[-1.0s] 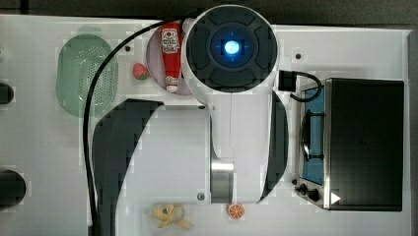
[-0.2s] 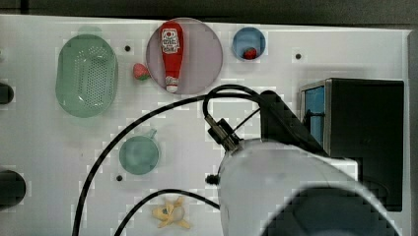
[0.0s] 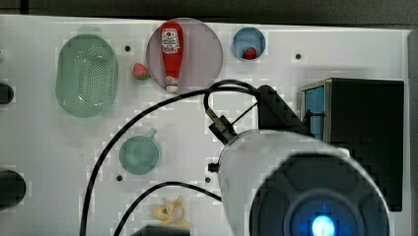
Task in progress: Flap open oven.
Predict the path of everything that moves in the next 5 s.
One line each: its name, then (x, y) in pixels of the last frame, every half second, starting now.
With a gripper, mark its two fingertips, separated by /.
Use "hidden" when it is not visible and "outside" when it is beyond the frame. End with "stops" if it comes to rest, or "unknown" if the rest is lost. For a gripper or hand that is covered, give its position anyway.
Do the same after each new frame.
blue oven door with black handle: (313, 136) (313, 136) (313, 136) (313, 136) (313, 136) (313, 136) (313, 136) (301, 135) (292, 135) (286, 134) (280, 133)
gripper: (249, 162)/(233, 143) (282, 166)/(270, 154) (338, 164)/(325, 157) (340, 146)/(327, 143) (324, 141)/(313, 140) (325, 139)/(314, 138) (323, 140)/(313, 140) (304, 136)/(294, 137) (270, 134)/(262, 135) (254, 142)/(248, 143) (254, 137)/(248, 138)

